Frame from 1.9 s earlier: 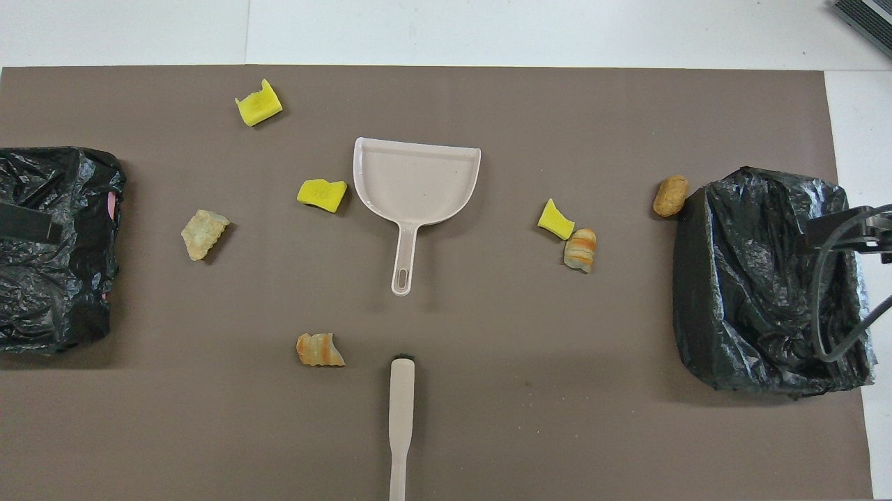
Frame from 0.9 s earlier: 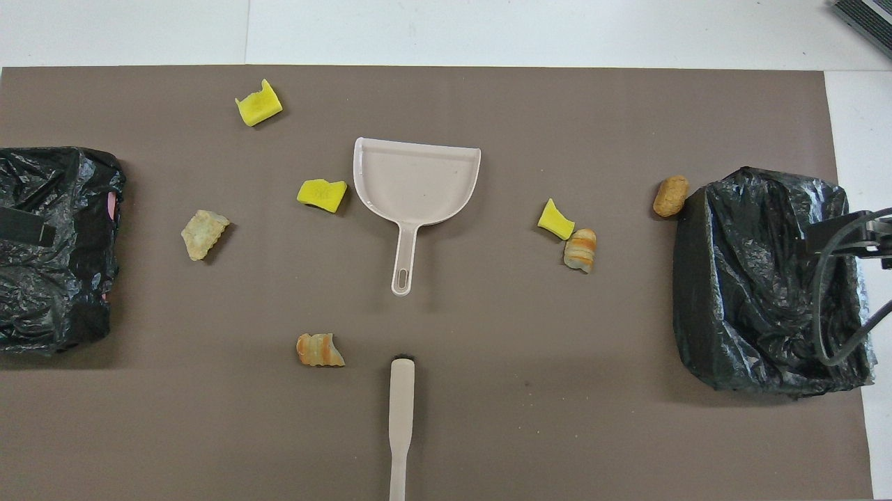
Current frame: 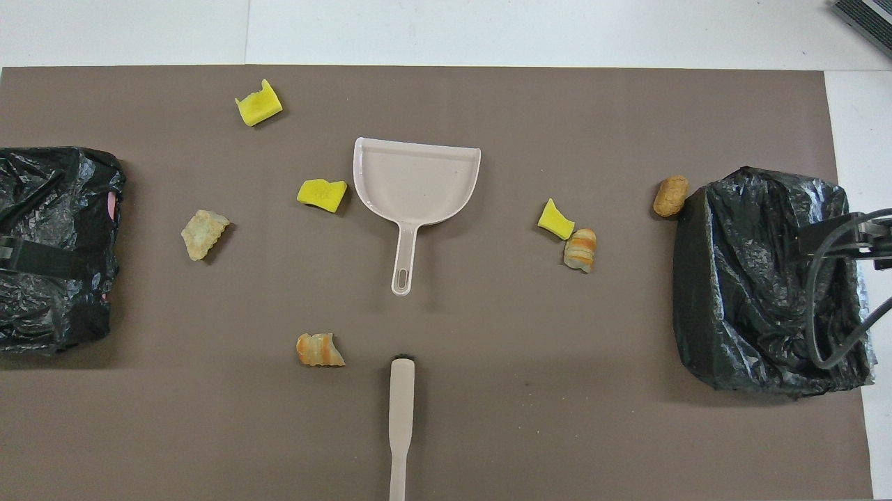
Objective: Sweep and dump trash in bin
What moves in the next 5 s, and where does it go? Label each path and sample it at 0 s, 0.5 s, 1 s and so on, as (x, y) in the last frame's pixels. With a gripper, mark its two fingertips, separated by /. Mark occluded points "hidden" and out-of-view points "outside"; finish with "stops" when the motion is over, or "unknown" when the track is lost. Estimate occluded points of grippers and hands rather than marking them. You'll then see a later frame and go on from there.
beige hand brush: (400, 437) (400, 437) (400, 437) (400, 437) (400, 437) (400, 437) (400, 437) (400, 437) (400, 437) (394, 436) (368, 418)
robot's left gripper: (75, 269)/outside (256, 315)/(186, 301) (360, 380)/(296, 367) (401, 432)/(344, 418) (421, 478)/(366, 466) (424, 492)/(372, 484) outside/(373, 495) outside/(379, 497) (407, 500)/(386, 498) (400, 500)/(385, 499) (346, 425)/(330, 424)
robot's right gripper: (873, 259)/(794, 252) (878, 259)/(799, 252) (880, 259)/(801, 252) (874, 259)/(795, 252) (852, 256)/(775, 256) (820, 248)/(746, 251) (722, 205)/(657, 214) (676, 203)/(614, 209) (661, 204)/(600, 209) (655, 202)/(594, 207) (599, 207)/(539, 207)

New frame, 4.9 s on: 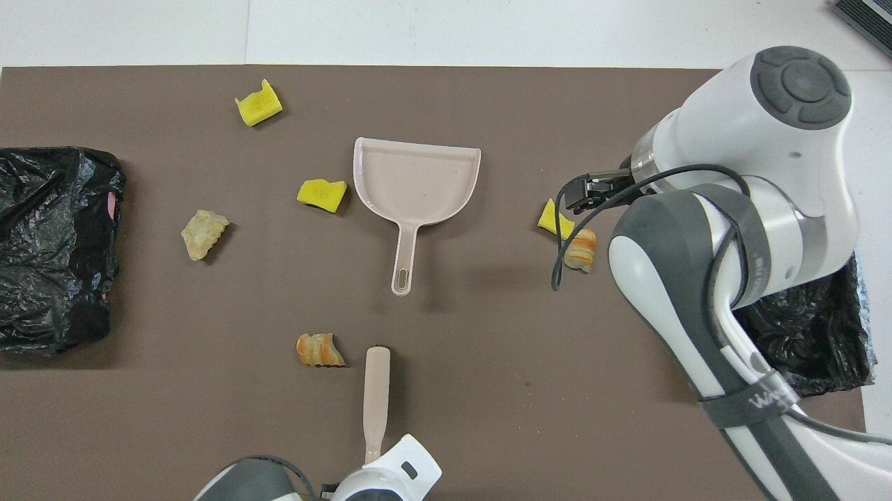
beige dustpan: (415, 193) (415, 193) (415, 193) (415, 193) (421, 188) (434, 173) (459, 171) (483, 236) (486, 249) (483, 248) (472, 261)
beige hand brush: (375, 431) (348, 380) (223, 227) (175, 176) (153, 130) (177, 103) (198, 100) (238, 140) (256, 183) (284, 243) (206, 263)
yellow sponge piece: (259, 104) (259, 104) (259, 104) (259, 104) (259, 104) (259, 104) (259, 104) (285, 138) (300, 183) (335, 251) (330, 276)
yellow sponge piece: (322, 195) (322, 195) (322, 195) (322, 195) (322, 195) (322, 195) (322, 195) (322, 195) (329, 199) (376, 231) (376, 234)
robot's left gripper: (368, 461)/(352, 461) (253, 336)/(234, 332) (169, 247)/(152, 240) (114, 198)/(97, 190) (122, 159)/(108, 150) (143, 142)/(130, 132) (169, 142)/(158, 130) (195, 185)/(186, 173) (233, 259)/(226, 246) (213, 313)/(204, 299) (180, 313)/(163, 308)
robot's right gripper: (616, 206)/(556, 207) (533, 219)/(475, 217) (451, 253)/(397, 250) (428, 256)/(388, 255) (419, 255)/(401, 255) (445, 236)/(426, 239) (537, 240)/(520, 251) (557, 251)/(550, 270) (563, 245)/(560, 263) (550, 248)/(547, 266) (546, 251)/(546, 268)

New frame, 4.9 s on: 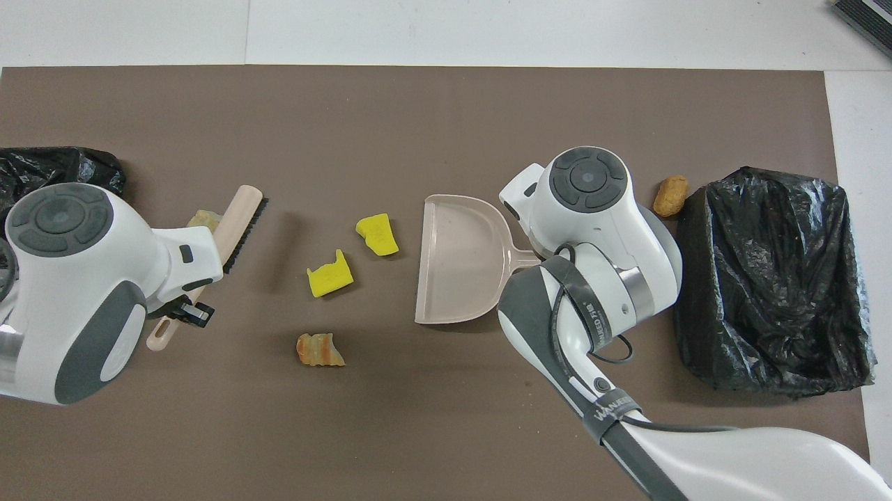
beige dustpan: (472, 260) (466, 269) (466, 270) (464, 271) (461, 273) (459, 271) stops
beige hand brush: (212, 263) (160, 262) (141, 260) (179, 266) (275, 280) (363, 309) (412, 329) (404, 332) (342, 359) (258, 390) (271, 419)
yellow sponge piece: (330, 276) (330, 276) (330, 276) (330, 276) (330, 276) (407, 302) (473, 288) stops
yellow sponge piece: (376, 234) (376, 234) (376, 234) (376, 234) (376, 234) (430, 254) (470, 257) stops
croissant piece: (203, 234) (203, 234) (203, 234) (233, 235) (304, 237) (399, 261) (448, 271) (442, 268) (433, 262) stops
robot's left gripper: (185, 313)/(169, 307) (154, 313)/(135, 313) (150, 307)/(133, 310) (212, 314)/(196, 316) (291, 331)/(276, 330) (358, 357)/(343, 354) (407, 380)/(392, 376) (412, 380)/(396, 379) (347, 411)/(330, 411) (263, 438)/(245, 441) (285, 462)/(268, 469)
robot's right gripper: (547, 250)/(546, 268) (538, 258)/(538, 275) (537, 258)/(538, 275) (534, 256)/(535, 274) (533, 256)/(535, 273) stops

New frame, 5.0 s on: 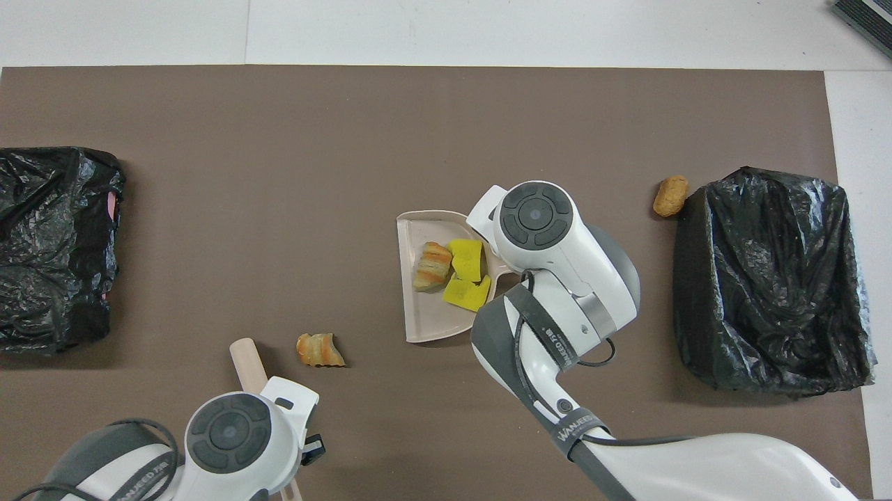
beige dustpan: (454, 274) (454, 274) (454, 274) (454, 273) (454, 273) (460, 268) (474, 256) (570, 215) (691, 202) (806, 230) (846, 245)
beige hand brush: (272, 420) (321, 398) (374, 354) (416, 338) (432, 348) (419, 365) (405, 381) (428, 424) (439, 449) stops
yellow sponge piece: (467, 291) (467, 291) (467, 292) (472, 289) (479, 287) (484, 283) (496, 274) (590, 237) (709, 227) (826, 259) (869, 273)
yellow sponge piece: (467, 257) (467, 257) (467, 255) (458, 241) (450, 228) (457, 224) (469, 214) (566, 167) (688, 150) (806, 181) (848, 196)
croissant piece: (432, 264) (432, 264) (435, 264) (442, 256) (447, 249) (455, 243) (469, 233) (562, 188) (679, 171) (794, 200) (836, 215)
croissant piece: (319, 349) (335, 337) (383, 303) (432, 278) (454, 273) (457, 269) (469, 259) (560, 218) (676, 205) (792, 235) (834, 249)
robot's left gripper: (288, 463)/(272, 470) (360, 454)/(346, 463) (407, 382)/(393, 389) (441, 382)/(426, 383) (441, 406)/(426, 407) (420, 427)/(404, 428) (421, 455)/(404, 456) (445, 495)/(429, 496) outside outside outside
robot's right gripper: (528, 252)/(530, 269) (528, 251)/(530, 269) (528, 251)/(530, 268) (528, 250)/(531, 267) (531, 249)/(534, 267) (534, 248)/(536, 265) (580, 218)/(581, 236) (686, 189)/(687, 208) (827, 195)/(827, 216) outside outside

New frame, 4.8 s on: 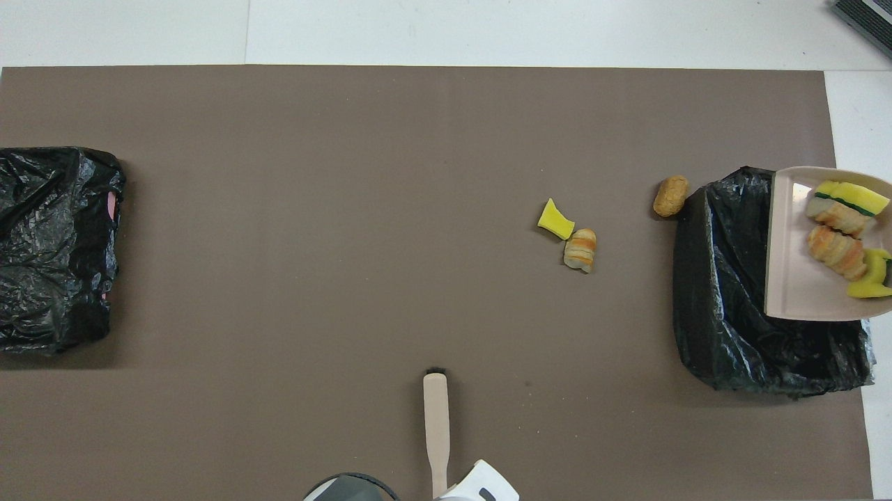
beige dustpan: (850, 246) (840, 244) (839, 248) (852, 261) (850, 259) (868, 273) (878, 274) (809, 242) (710, 207) (609, 189) (501, 186)
yellow sponge piece: (872, 274) (865, 272) (859, 275) (846, 282) (784, 268) (765, 274) (765, 274) (765, 274) (765, 274) hidden (765, 274)
yellow sponge piece: (852, 198) (844, 195) (837, 201) (817, 212) (745, 213) (743, 221) (743, 221) hidden (743, 221) hidden (743, 221)
croissant piece: (839, 216) (833, 215) (830, 221) (817, 236) (744, 233) (730, 239) (730, 239) hidden (730, 239) hidden (730, 239)
croissant piece: (838, 250) (829, 248) (824, 254) (807, 266) (736, 269) (733, 269) (733, 269) (733, 269) hidden hidden (733, 269)
robot's left gripper: outside outside (431, 385)/(372, 382) (299, 293)/(230, 286) (129, 270)/(43, 263) (119, 251)/(35, 244) (118, 255)/(32, 246) (118, 256)/(31, 248) (118, 251)/(31, 243) (118, 250)/(32, 242) (120, 243)/(33, 235)
robot's right gripper: outside outside outside outside outside outside outside outside/(888, 300) (770, 275)/(749, 286) (611, 266)/(591, 270) (494, 265)/(474, 265)

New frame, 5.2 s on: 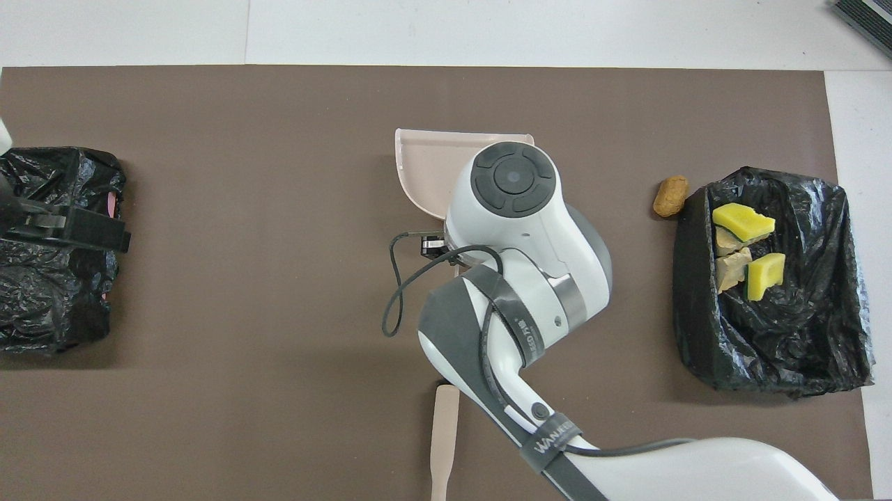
beige dustpan: (464, 185) (435, 183) (434, 187) (433, 188) (433, 188) (433, 188) (433, 188) (433, 188) (433, 188) (432, 187) (425, 182)
beige hand brush: (443, 459) (443, 459) (443, 459) (443, 459) (443, 459) (443, 459) (443, 459) (443, 459) (443, 460) (451, 462) (477, 463)
robot's left gripper: (120, 240)/(33, 232) (120, 240)/(34, 232) (121, 237)/(35, 228) (127, 226)/(42, 217) (213, 202)/(139, 188) (297, 195)/(233, 181) (365, 215)/(306, 202) (402, 223)/(348, 211) (431, 233)/(379, 225) (446, 231)/(398, 226) (422, 224)/(405, 221)
robot's right gripper: (469, 258)/(450, 258) (435, 250)/(418, 248) (453, 239)/(402, 236) (498, 260)/(436, 254) (489, 349)/(427, 347) (484, 434)/(423, 426) (470, 481)/(412, 471) (464, 496)/(410, 488) outside/(419, 494) outside/(430, 499) outside/(466, 500)

